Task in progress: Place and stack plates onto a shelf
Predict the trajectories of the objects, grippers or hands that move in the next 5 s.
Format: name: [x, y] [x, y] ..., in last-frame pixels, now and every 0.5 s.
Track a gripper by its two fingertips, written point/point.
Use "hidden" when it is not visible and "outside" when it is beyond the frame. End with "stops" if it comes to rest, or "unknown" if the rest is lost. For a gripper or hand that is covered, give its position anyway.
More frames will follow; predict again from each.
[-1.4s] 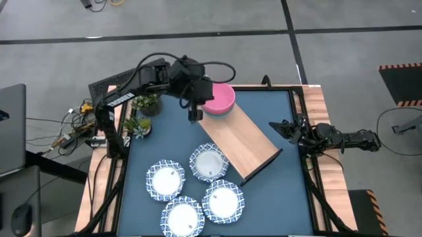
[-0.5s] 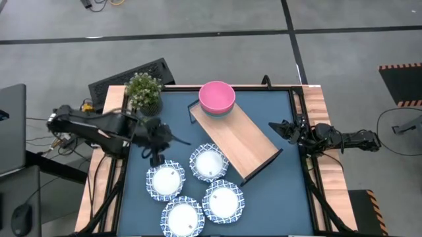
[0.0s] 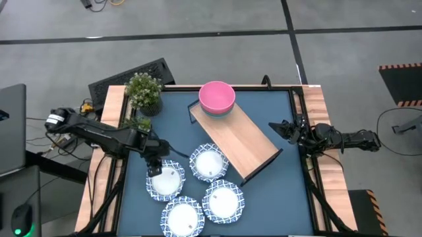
blue and white patterned plate: [166, 180] [174, 169] [182, 158] [190, 147] [214, 139] [232, 142] [241, 143] [247, 143] [251, 148] stops
robot's left gripper: [161, 160]/[162, 167] [160, 164]/[161, 169] [162, 164]/[162, 164] [175, 139]/[175, 139] [199, 136]/[199, 136] [214, 142]/[214, 142] [220, 142]/[220, 142] [229, 147]/[229, 147] [228, 146]/[231, 145] [224, 138]/[229, 137] [194, 148]/[196, 153]

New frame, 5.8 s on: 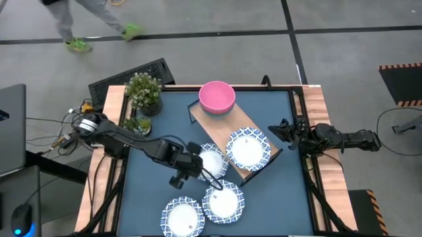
blue and white patterned plate: [209, 163] [209, 163] [209, 163] [209, 161] [200, 159] [199, 158] [217, 148] [234, 137] [251, 138] [249, 142] [250, 147]
robot's left gripper: [197, 166]/[193, 172] [197, 169]/[194, 174] [196, 166]/[192, 170] [194, 168]/[193, 169] [188, 169]/[188, 169] [185, 171]/[185, 171] [194, 155]/[194, 155] [213, 148]/[213, 148] [231, 147]/[231, 147] [230, 149]/[230, 149] [231, 151]/[231, 152]
robot's right gripper: [270, 129]/[269, 128] [269, 130]/[268, 129] [269, 129]/[268, 128] [269, 129]/[268, 128] [269, 129]/[268, 128] [271, 124]/[270, 123] [278, 110]/[278, 110] stops

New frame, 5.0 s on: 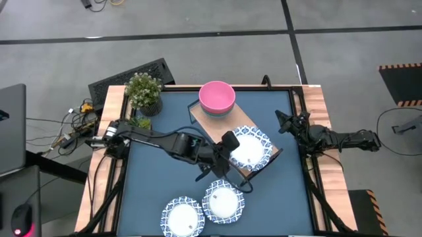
robot's left gripper: [231, 151]/[231, 152] [235, 143]/[231, 147] [227, 145]/[226, 148] [232, 151]/[232, 151] [236, 154]/[236, 154] [238, 155]/[238, 155] [238, 157]/[238, 157] [203, 185]/[203, 186] [180, 197]/[181, 206] [171, 201]/[173, 210] [171, 205]/[173, 213]

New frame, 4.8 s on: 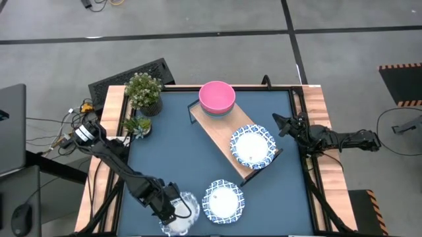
blue and white patterned plate: [179, 214] [185, 214] [185, 214] [185, 214] [185, 214] [199, 191] [213, 168] [227, 145] [243, 142] [250, 139] [253, 143]
robot's left gripper: [170, 203]/[173, 211] [170, 205]/[173, 213] [165, 192]/[169, 199] [171, 194]/[175, 201] [171, 196]/[174, 202] [175, 200]/[175, 200] [178, 184]/[179, 184] [206, 151]/[206, 151] [229, 148]/[229, 148] [238, 146]/[238, 146] [235, 145]/[235, 145]

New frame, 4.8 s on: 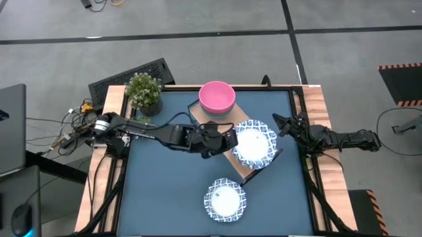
robot's left gripper: [235, 145]/[235, 145] [234, 144]/[236, 143] [233, 146]/[239, 145] [229, 150]/[238, 151] [223, 149]/[230, 149] [229, 143]/[229, 143] [230, 146]/[230, 146] [212, 171]/[213, 172] [203, 178]/[209, 185] [207, 185]/[214, 193] [204, 185]/[212, 193]

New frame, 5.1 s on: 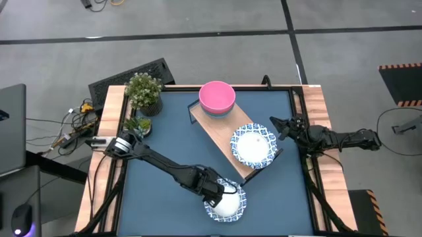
blue and white patterned plate: [225, 200] [221, 197] [223, 183] [236, 154] [247, 131] [251, 135] [255, 141] stops
robot's left gripper: [205, 187]/[212, 195] [206, 196]/[206, 196] [204, 182]/[204, 182] [223, 142]/[223, 142] [233, 142]/[233, 142] [237, 145]/[237, 145] [239, 147]/[242, 146] [238, 151]/[245, 148] [235, 155]/[243, 152] [223, 129]/[229, 130] [193, 108]/[200, 111]
robot's right gripper: [271, 118]/[272, 118] [271, 118]/[272, 118] [271, 118]/[272, 117] [271, 118]/[272, 117] [272, 117]/[272, 117] [271, 117]/[272, 117] [271, 118]/[272, 117] [271, 118]/[272, 117] [271, 117]/[272, 117] [279, 110]/[279, 108] [273, 134]/[273, 132]

